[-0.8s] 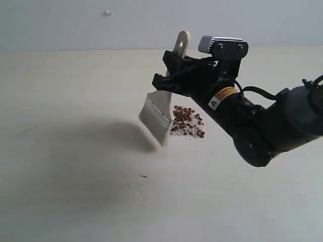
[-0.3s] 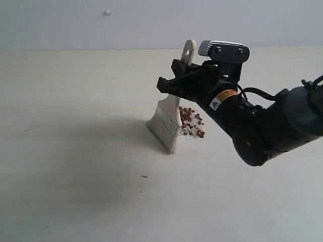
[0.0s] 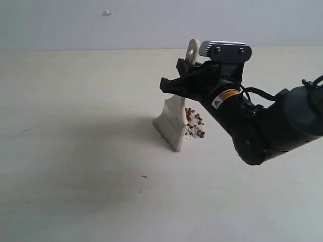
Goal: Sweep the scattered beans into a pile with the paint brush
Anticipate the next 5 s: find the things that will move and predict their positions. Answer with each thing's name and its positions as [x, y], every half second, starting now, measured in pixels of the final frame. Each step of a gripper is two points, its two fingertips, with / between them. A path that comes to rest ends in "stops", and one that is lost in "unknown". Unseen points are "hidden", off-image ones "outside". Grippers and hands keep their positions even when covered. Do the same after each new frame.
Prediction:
white paint brush: [175, 108] [179, 103] [184, 88] [205, 97] [227, 106] [226, 106] [259, 78] [283, 70] [279, 91] [258, 117] [244, 126]
robot's right gripper: [179, 61]/[184, 61] [180, 55]/[185, 55] [185, 38]/[191, 37] [233, 46]/[239, 46] [231, 61]/[237, 61] [222, 61]/[228, 61] [268, 9]/[275, 8] outside [232, 47]/[236, 46] [229, 66]/[231, 67] [219, 80]/[221, 82]

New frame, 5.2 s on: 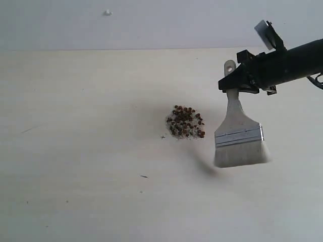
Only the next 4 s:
white paint brush: [239, 129] [238, 134] [238, 137] [237, 138] stops
robot's right gripper: [218, 85]/[221, 87] [221, 87]/[225, 90] [236, 38]/[244, 43] outside outside outside stops

